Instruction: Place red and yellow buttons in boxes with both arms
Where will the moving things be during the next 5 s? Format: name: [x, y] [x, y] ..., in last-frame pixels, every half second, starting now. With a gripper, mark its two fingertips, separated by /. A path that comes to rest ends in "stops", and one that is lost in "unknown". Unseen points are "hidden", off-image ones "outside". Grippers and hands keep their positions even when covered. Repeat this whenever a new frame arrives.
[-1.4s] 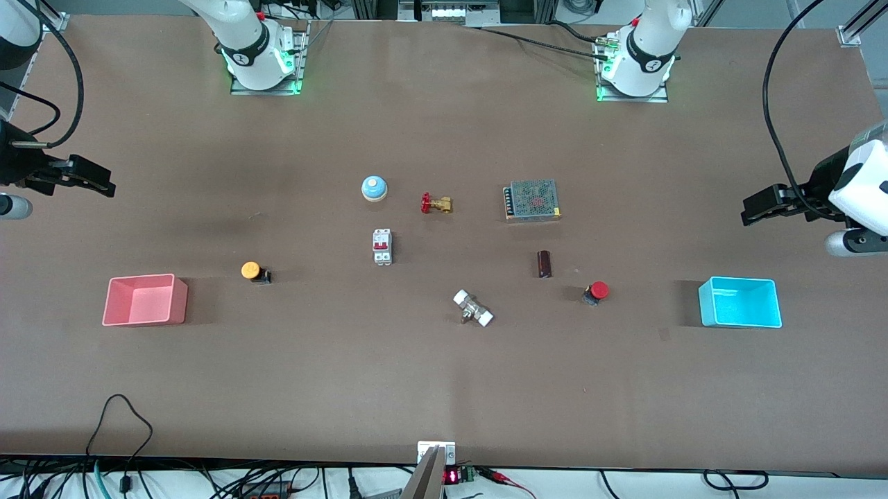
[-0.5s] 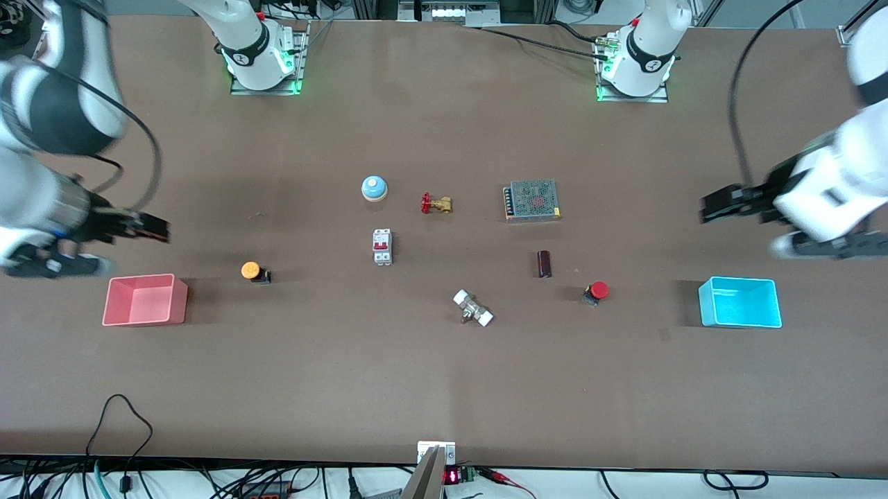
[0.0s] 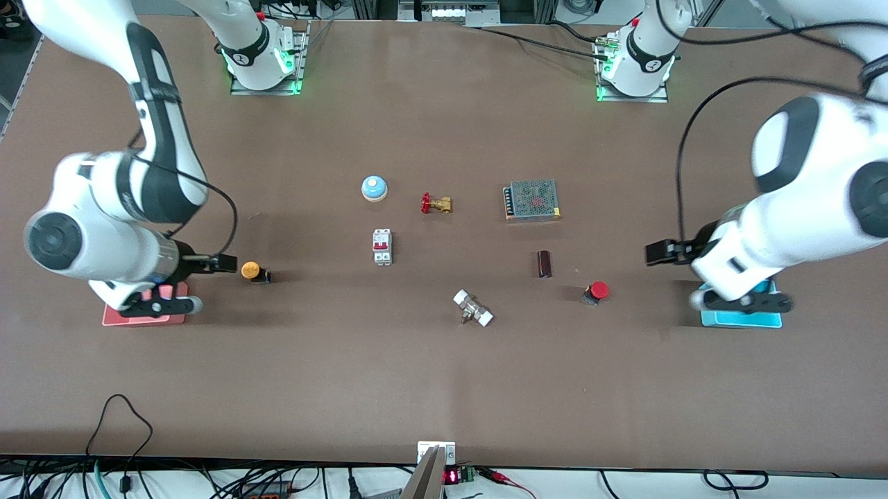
yellow push button: [255, 273] [255, 273] [255, 273] [255, 273] [255, 273] [247, 274] [188, 285] [142, 291] [133, 295] [144, 298] [147, 298]
red push button: [595, 292] [595, 292] [595, 292] [595, 292] [595, 292] [595, 292] [595, 292] [598, 293] [648, 295] [725, 298] [747, 303]
robot's left gripper: [648, 261]/[697, 264] [605, 289]/[648, 290] [590, 295]/[629, 294] [583, 288]/[620, 287] [577, 287]/[611, 287] [581, 290]/[605, 290] [582, 293]/[603, 292] [586, 294]/[600, 293] [632, 294]/[648, 292] [721, 301]/[737, 297] [744, 306]/[758, 302]
robot's right gripper: [192, 271]/[234, 269] [227, 278]/[266, 274] [236, 280]/[273, 276] [243, 277]/[278, 272] [252, 275]/[272, 273] [252, 273]/[269, 272] [193, 290]/[212, 290] [134, 288]/[153, 289] [123, 295]/[142, 295] [143, 298]/[160, 298] [143, 297]/[160, 297]

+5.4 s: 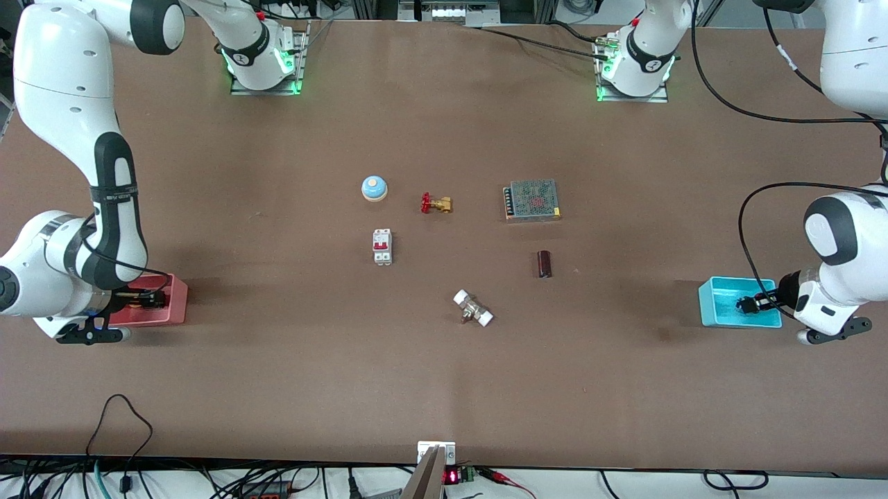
robot's left gripper: [746, 307]/[761, 303] [730, 306]/[744, 302] [728, 307]/[746, 303] [730, 307]/[750, 303] [753, 305]/[778, 300] [775, 281]/[818, 281] [758, 236]/[805, 240] [719, 221]/[767, 226] [751, 207]/[800, 210] [745, 198]/[798, 200] [748, 168]/[806, 168]
robot's right gripper: [144, 298]/[165, 298] [118, 303]/[158, 303] [81, 284]/[125, 281] [90, 244]/[136, 244] [53, 219]/[106, 219] [48, 200]/[102, 200] [44, 174]/[99, 175] [44, 172]/[98, 174] [39, 170]/[93, 172] [34, 169]/[88, 172] [30, 168]/[84, 171]

